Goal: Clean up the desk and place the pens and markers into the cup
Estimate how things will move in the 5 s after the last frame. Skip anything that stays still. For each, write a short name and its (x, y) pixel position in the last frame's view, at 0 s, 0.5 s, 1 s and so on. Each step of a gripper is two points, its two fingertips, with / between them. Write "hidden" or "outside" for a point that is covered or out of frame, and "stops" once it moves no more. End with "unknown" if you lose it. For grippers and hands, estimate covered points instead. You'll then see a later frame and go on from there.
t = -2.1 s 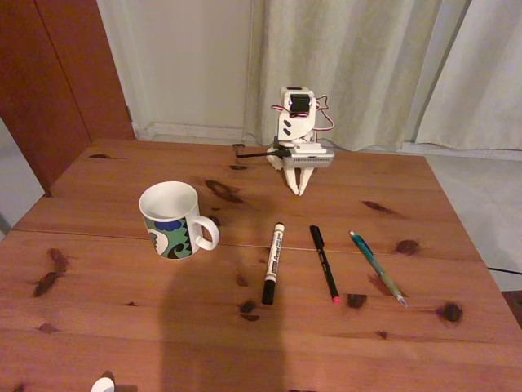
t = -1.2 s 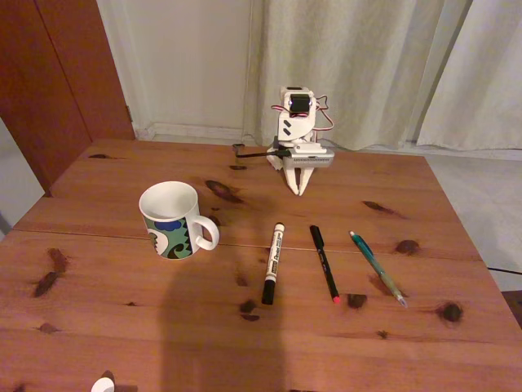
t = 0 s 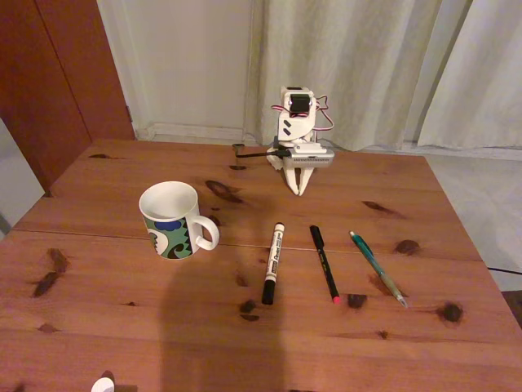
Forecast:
white marker with black cap: (273, 263) (273, 263) (273, 263) (273, 263) (273, 263) (273, 263) (273, 263) (273, 263) (273, 263) (277, 254) (272, 230)
gripper: (298, 194)/(298, 194) (295, 193)/(295, 193) (294, 182)/(293, 182) (276, 225)/(276, 225) (277, 239)/(277, 239) (285, 241)/(273, 240) (291, 241)/(279, 240) (289, 254)/(277, 253) (283, 262)/(271, 260) (282, 259)/(277, 259) (275, 235)/(271, 235)

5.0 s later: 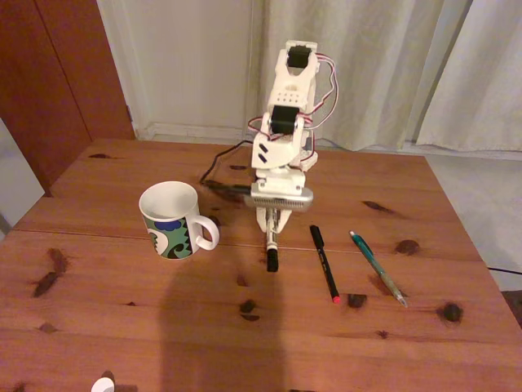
white marker with black cap: (272, 230) (215, 192) (181, 182) (154, 180) (144, 187) (149, 186) (162, 178) (157, 166) (133, 151) (134, 175) (146, 197)
gripper: (275, 235)/(271, 235) (229, 202)/(224, 200) (173, 165)/(168, 163) (153, 192)/(149, 190) (150, 191)/(146, 189) (163, 195)/(159, 193) (168, 191)/(164, 189) (173, 179)/(169, 178) (138, 161)/(135, 159) (134, 158)/(130, 156) (133, 159)/(128, 156)

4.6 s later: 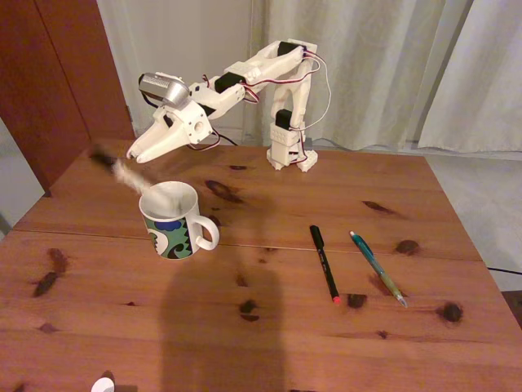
white marker with black cap: (135, 180) (149, 201) (152, 205) stops
black pen with red end: (325, 264) (325, 264) (325, 264) (325, 264) (325, 264) (325, 264) (325, 264) (325, 264) (320, 261) (303, 252) (222, 208)
gripper: (133, 159)/(128, 156) (135, 160)/(129, 157) (252, 194)/(248, 193) (311, 219)/(311, 219) (329, 243)/(329, 243) (331, 250)/(320, 250) (335, 249)/(324, 250) (329, 252)/(319, 253) (326, 251)/(324, 251) (312, 249)/(309, 249) (235, 211)/(232, 210)

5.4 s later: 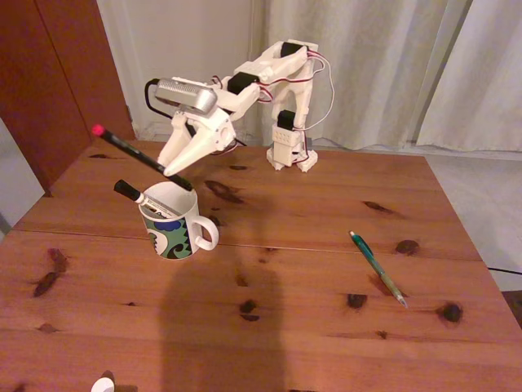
black pen with red end: (143, 158) (135, 183) (139, 198) (148, 210) stops
gripper: (164, 173)/(161, 172) (152, 195)/(150, 194) (152, 198)/(151, 197) (148, 196)/(141, 192) (209, 216)/(198, 213) (320, 205)/(310, 204) (349, 226)/(341, 227) (361, 238)/(353, 239) (371, 252)/(362, 253) (380, 247)/(372, 249) (376, 249)/(368, 251)

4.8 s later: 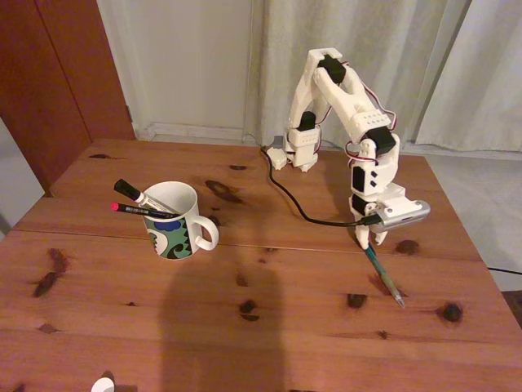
teal mechanical pencil: (379, 269) (380, 268) (382, 268) (381, 268) (372, 266) (365, 264) (353, 283) (344, 287) stops
gripper: (379, 248)/(372, 249) (370, 251)/(362, 252) (370, 251)/(363, 253) (369, 250)/(368, 250) (362, 252)/(361, 252) (357, 249)/(357, 249) (362, 250)/(350, 251) (370, 263)/(357, 265) (355, 269)/(342, 270) (347, 270)/(333, 270) (345, 267)/(331, 267)

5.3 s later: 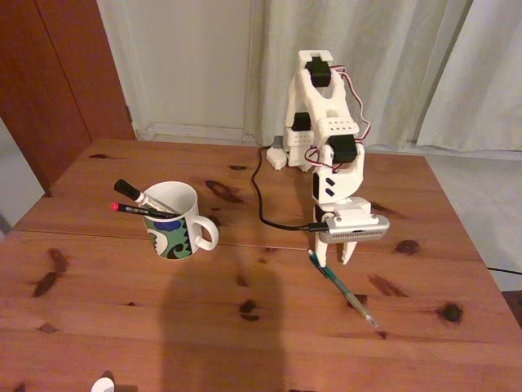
teal mechanical pencil: (343, 288) (343, 288) (343, 288) (352, 284) (363, 278) stops
gripper: (344, 267)/(331, 268) (352, 266)/(339, 267) (343, 282)/(329, 282) (338, 284)/(325, 284) (345, 275)/(333, 276) (352, 257)/(339, 258) (337, 258)/(324, 259) (355, 256)/(342, 257) (363, 255)/(351, 257) (362, 257)/(350, 259) (361, 258)/(349, 260)

